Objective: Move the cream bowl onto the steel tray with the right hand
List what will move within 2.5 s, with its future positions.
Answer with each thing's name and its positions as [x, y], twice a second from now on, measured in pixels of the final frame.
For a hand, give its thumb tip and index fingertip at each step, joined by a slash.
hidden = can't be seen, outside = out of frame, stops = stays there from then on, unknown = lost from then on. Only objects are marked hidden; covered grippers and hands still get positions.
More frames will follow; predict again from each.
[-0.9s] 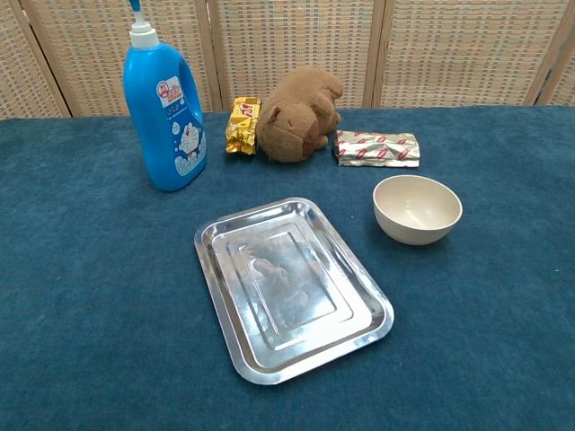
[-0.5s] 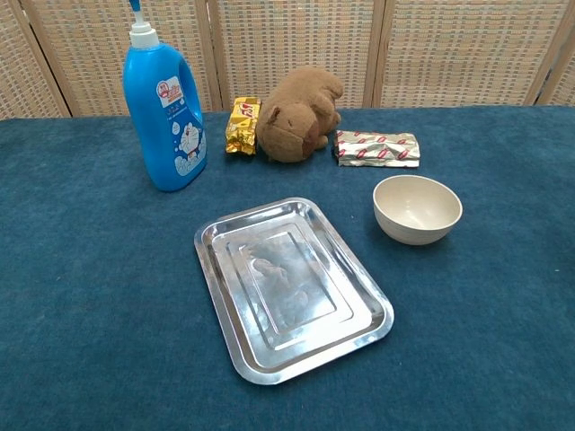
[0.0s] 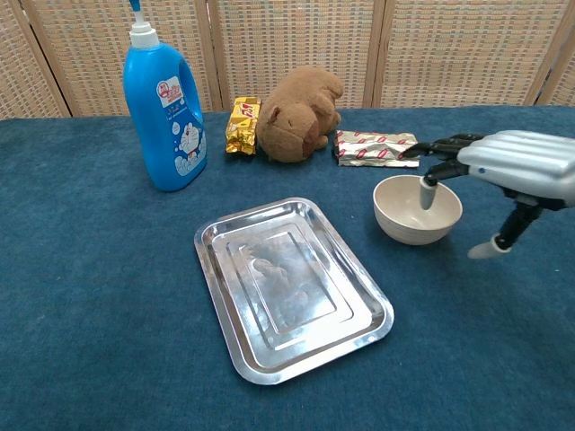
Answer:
cream bowl: [417, 209] [416, 209] [364, 203] [309, 221] [272, 255] [271, 264]
silver five-fingered robot hand: [471, 254]/[426, 207] [429, 241]/[422, 226] [385, 241]/[383, 227] [336, 259]/[336, 247] [325, 275]/[283, 238] [355, 261]/[254, 187]

